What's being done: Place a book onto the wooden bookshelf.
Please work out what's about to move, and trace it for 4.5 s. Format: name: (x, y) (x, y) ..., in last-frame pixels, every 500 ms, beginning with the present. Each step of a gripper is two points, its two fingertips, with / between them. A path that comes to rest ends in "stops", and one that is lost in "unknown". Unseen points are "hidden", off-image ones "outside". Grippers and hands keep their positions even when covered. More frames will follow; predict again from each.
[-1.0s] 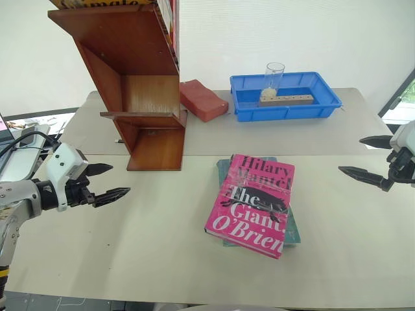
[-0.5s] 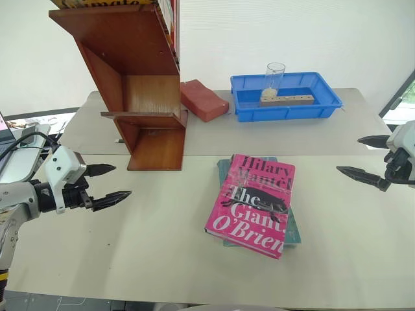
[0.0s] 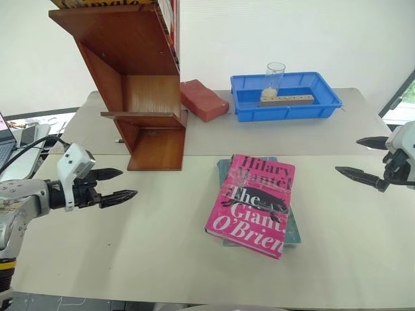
pink hardcover book: (253, 203) (253, 203) (246, 198) (238, 194) (226, 180) (265, 70) (170, 98) (144, 107) (141, 104) (141, 104)
left gripper: (123, 172)/(138, 192) (202, 190)/(198, 192) (210, 188)/(205, 192) (217, 186)/(212, 191) (214, 176)/(210, 184) (217, 78)/(223, 98) (156, 88)/(156, 106) (141, 100)/(142, 114) (117, 95)/(126, 134) (92, 118)/(113, 147)
right gripper: (356, 142)/(335, 168) (314, 187)/(314, 188) (294, 189)/(293, 191) (273, 192)/(272, 193) (285, 183)/(285, 184) (297, 152)/(297, 153) (284, 114)/(284, 116) (278, 113)/(278, 115) (280, 111)/(280, 113) (286, 119)/(286, 121)

